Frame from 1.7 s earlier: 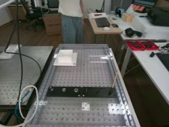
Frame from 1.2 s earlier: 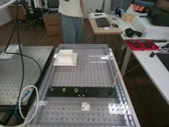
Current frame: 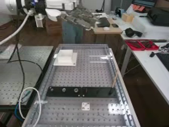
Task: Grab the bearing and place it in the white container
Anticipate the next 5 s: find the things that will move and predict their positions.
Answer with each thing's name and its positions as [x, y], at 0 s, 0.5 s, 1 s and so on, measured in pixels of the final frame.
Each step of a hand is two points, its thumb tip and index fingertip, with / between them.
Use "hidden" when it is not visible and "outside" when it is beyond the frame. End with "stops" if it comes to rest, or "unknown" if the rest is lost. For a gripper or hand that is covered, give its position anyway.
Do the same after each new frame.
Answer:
five-fingered robot hand: [84, 17]/[97, 18] [81, 38]/[92, 39] [77, 59]/[87, 60] [74, 76]/[83, 77] [74, 82]/[82, 82] [74, 85]/[82, 85] [74, 86]/[82, 87] [74, 88]/[81, 89] [73, 88]/[80, 89] [72, 87]/[80, 87] [73, 86]/[80, 87]
human hand, black glove on the left: outside outside outside [83, 15]/[86, 17] [83, 16]/[85, 18] [82, 18]/[85, 20] [82, 19]/[84, 22] stops
human hand, bare on the right: outside outside outside [77, 5]/[78, 4] [76, 7]/[78, 6] [76, 9]/[79, 8] [77, 11]/[79, 10] [76, 12]/[78, 11] stops

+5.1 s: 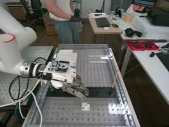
five-fingered robot hand: [73, 86]/[80, 87] [73, 87]/[80, 88] [73, 88]/[80, 89] [73, 89]/[80, 89] stops
human hand, black glove on the left: [81, 20]/[84, 22] [81, 20]/[83, 23] [81, 21]/[83, 24] [81, 21]/[83, 24] stops

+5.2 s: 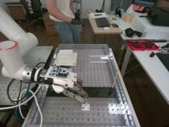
large metal bearing: hidden hidden hidden hidden hidden hidden hidden hidden [70, 18] [65, 15] hidden
five-fingered robot hand: [74, 90]/[80, 91] [74, 90]/[80, 91] [74, 90]/[80, 91] [74, 90]/[79, 91] [74, 88]/[79, 89] [75, 79]/[80, 79] [74, 61]/[79, 61] [71, 36]/[76, 34] [67, 19]/[72, 17] [62, 18]/[67, 15] [60, 27]/[64, 26]
human hand, black glove on the left: [82, 22]/[83, 26] [82, 23]/[83, 26] [82, 23]/[83, 26] [82, 24]/[83, 26] [82, 23]/[84, 25] [83, 18]/[85, 20] [83, 12]/[85, 14] outside outside outside [73, 6]/[75, 7]
human hand, bare on the right: [76, 14]/[78, 13] [76, 15]/[78, 13] [76, 15]/[78, 14] [76, 15]/[78, 14] [76, 14]/[78, 13] [75, 9]/[77, 8] [75, 5]/[77, 5] [80, 18]/[81, 19] [82, 25]/[82, 28] [79, 25]/[80, 27] [76, 23]/[78, 26]

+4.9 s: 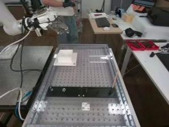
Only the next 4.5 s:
five-fingered robot hand: [60, 24]/[64, 23] [62, 38]/[66, 37] [63, 46]/[67, 46] [64, 49]/[68, 49] [65, 40]/[71, 40] [70, 19]/[79, 17] [84, 8]/[97, 7] [90, 10]/[105, 9] [90, 11]/[105, 10] [91, 12]/[105, 12]
human hand, black glove on the left: [73, 4]/[75, 6] [73, 11]/[75, 12] [73, 13]/[75, 14] [73, 11]/[75, 13] [73, 5]/[76, 6] outside outside outside outside outside
human hand, bare on the right: [76, 23]/[77, 26] [77, 23]/[78, 26] [77, 24]/[78, 26] [78, 24]/[79, 26] [85, 23]/[87, 24] [96, 22]/[102, 22] [97, 23]/[102, 22] [97, 23]/[102, 22] [96, 23]/[101, 22] [96, 23]/[101, 21]

